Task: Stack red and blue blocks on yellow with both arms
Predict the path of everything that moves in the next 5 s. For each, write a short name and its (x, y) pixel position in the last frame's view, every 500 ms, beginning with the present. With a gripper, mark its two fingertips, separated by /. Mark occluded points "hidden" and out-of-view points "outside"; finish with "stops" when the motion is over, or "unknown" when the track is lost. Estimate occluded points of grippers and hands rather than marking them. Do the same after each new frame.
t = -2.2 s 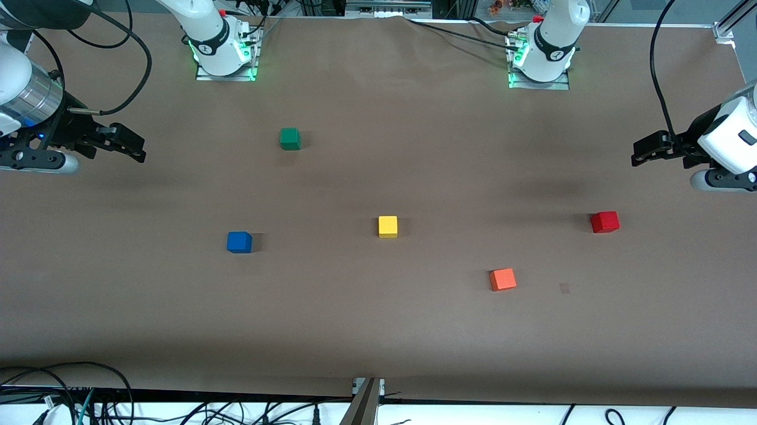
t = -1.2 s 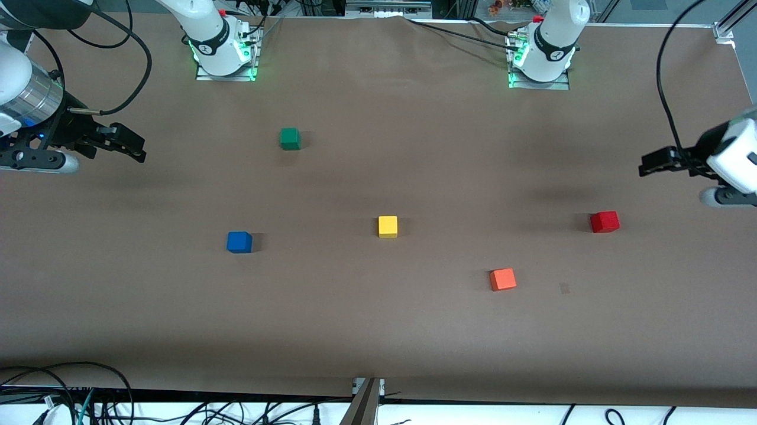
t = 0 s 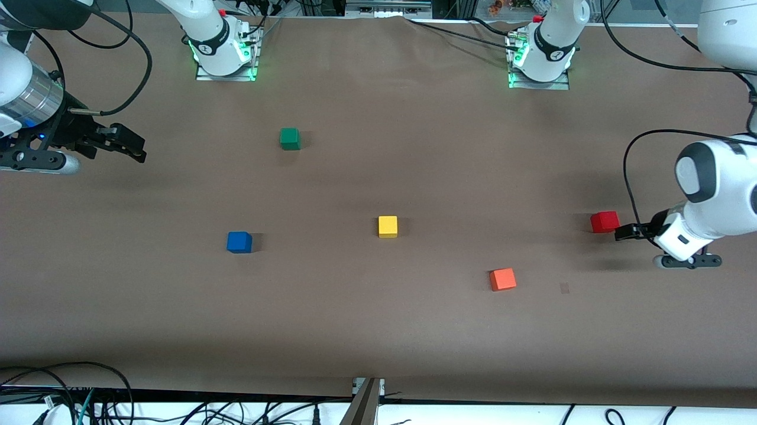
red block: (604, 222) (604, 222) (604, 222) (595, 230) (585, 238) hidden hidden hidden (391, 221) (389, 222) hidden
robot's left gripper: (618, 237)/(652, 236) (604, 231)/(635, 231) (593, 225)/(623, 225) (597, 225)/(615, 226) (592, 237)/(611, 238) (519, 240)/(539, 245) (417, 219)/(437, 223) (384, 217)/(403, 219) (379, 222)/(398, 223) (379, 223)/(398, 223) (385, 229)/(419, 227)
robot's right gripper: (97, 155)/(142, 159) (97, 155)/(142, 159) (97, 155)/(142, 159) (97, 155)/(142, 159) (113, 176)/(156, 180) (155, 212)/(193, 209) (196, 237)/(229, 235) (221, 236)/(252, 238) (225, 240)/(255, 241) (230, 241)/(250, 242) (231, 244)/(249, 244)

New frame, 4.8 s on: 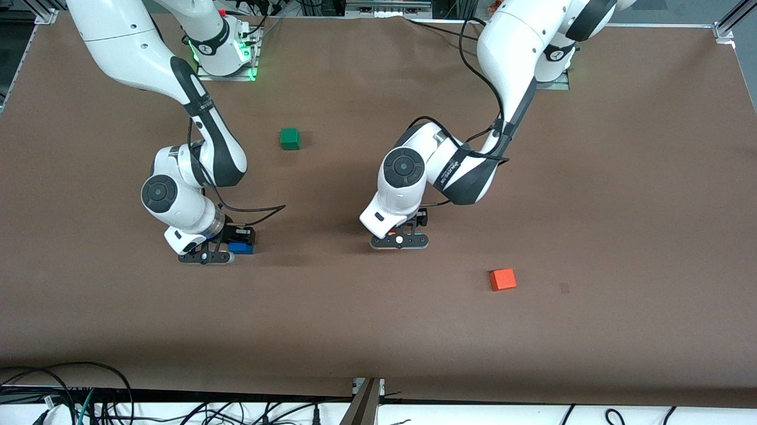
blue block: (240, 243) (238, 247) hidden hidden hidden hidden hidden hidden hidden hidden (389, 210)
robot's left gripper: (379, 227)/(409, 226) (431, 247)/(469, 243) (558, 242)/(600, 234) (665, 205)/(711, 205) (647, 170)/(697, 173) (636, 160)/(684, 163) stops
robot's right gripper: (231, 242)/(249, 243) (228, 246)/(247, 246) (287, 228)/(308, 227) (360, 207)/(381, 206) (375, 209)/(395, 207) (378, 211)/(398, 209) (380, 210)/(400, 208) (379, 211)/(399, 208) (376, 211)/(401, 208) (351, 208)/(390, 207) (224, 213)/(265, 221)

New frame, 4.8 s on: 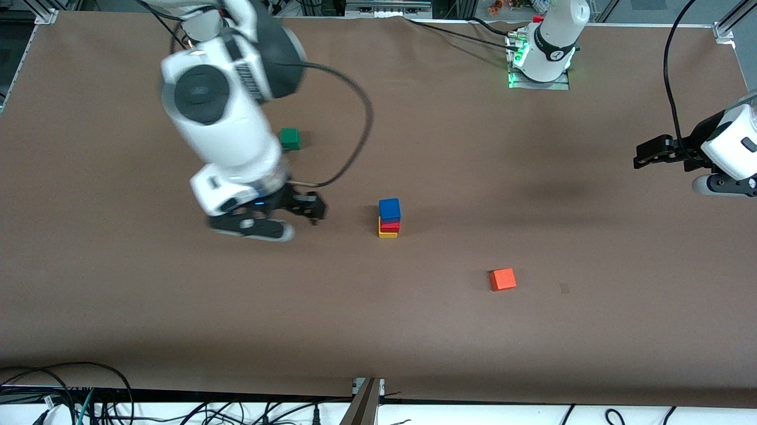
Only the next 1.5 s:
robot's right gripper: (271, 214)/(313, 221) (169, 197)/(210, 204) (114, 156)/(155, 160) (104, 158)/(147, 161)

